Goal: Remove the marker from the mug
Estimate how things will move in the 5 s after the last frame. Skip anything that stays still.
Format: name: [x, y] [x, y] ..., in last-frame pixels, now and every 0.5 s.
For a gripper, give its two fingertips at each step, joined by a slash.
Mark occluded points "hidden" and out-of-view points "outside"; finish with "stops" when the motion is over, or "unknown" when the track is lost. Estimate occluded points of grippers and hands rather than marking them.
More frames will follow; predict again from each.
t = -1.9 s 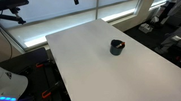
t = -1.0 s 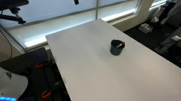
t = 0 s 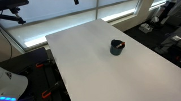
gripper: [77, 3]/outside [77, 3]/outside [77, 3]/outside [77, 3]/outside [77, 3]/outside [77, 4]/outside [84, 12]/[80, 7] [93, 15]/[90, 11] [96, 19]/[92, 14] [107, 24]/[103, 19] [106, 23]/[103, 18]

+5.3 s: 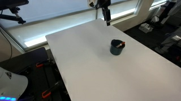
gripper: [108, 25]/[106, 20] [114, 29]/[111, 24] [113, 29]/[111, 24] [118, 35]/[117, 30] [122, 38]/[121, 33] [122, 40]/[121, 35] [121, 43]/[120, 38] [121, 44]/[120, 39] [123, 46]/[122, 41] [123, 46]/[122, 42] [123, 46]/[123, 44]

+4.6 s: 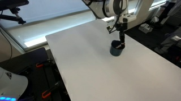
red-capped marker: [119, 46] [119, 47] [119, 49] [120, 50] [120, 49] [120, 50] [120, 50] [121, 51] [121, 52] stops
dark teal mug: [117, 48] [118, 50] [119, 51] [120, 52] [120, 52] [120, 52] [120, 52] [121, 53] [121, 54] stops
gripper: [123, 46]/[122, 42] [123, 46]/[123, 44] [123, 45]/[123, 44] [125, 45]/[125, 42] [128, 45]/[127, 41] [123, 46]/[121, 42] [122, 46]/[120, 43] [122, 47]/[120, 43] [121, 47]/[120, 45] [121, 48]/[121, 47] [121, 47]/[121, 47]

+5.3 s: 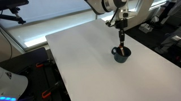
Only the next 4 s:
red-capped marker: [122, 51] [127, 45] [129, 39] [123, 37] [115, 34] [111, 38] [110, 42] [107, 44] [105, 45]
gripper: [122, 46]/[122, 45] [128, 38]/[128, 37] [132, 32]/[132, 31] [122, 29]/[121, 29] [115, 27]/[114, 26] [112, 33]/[111, 33] [111, 37]/[111, 36] stops

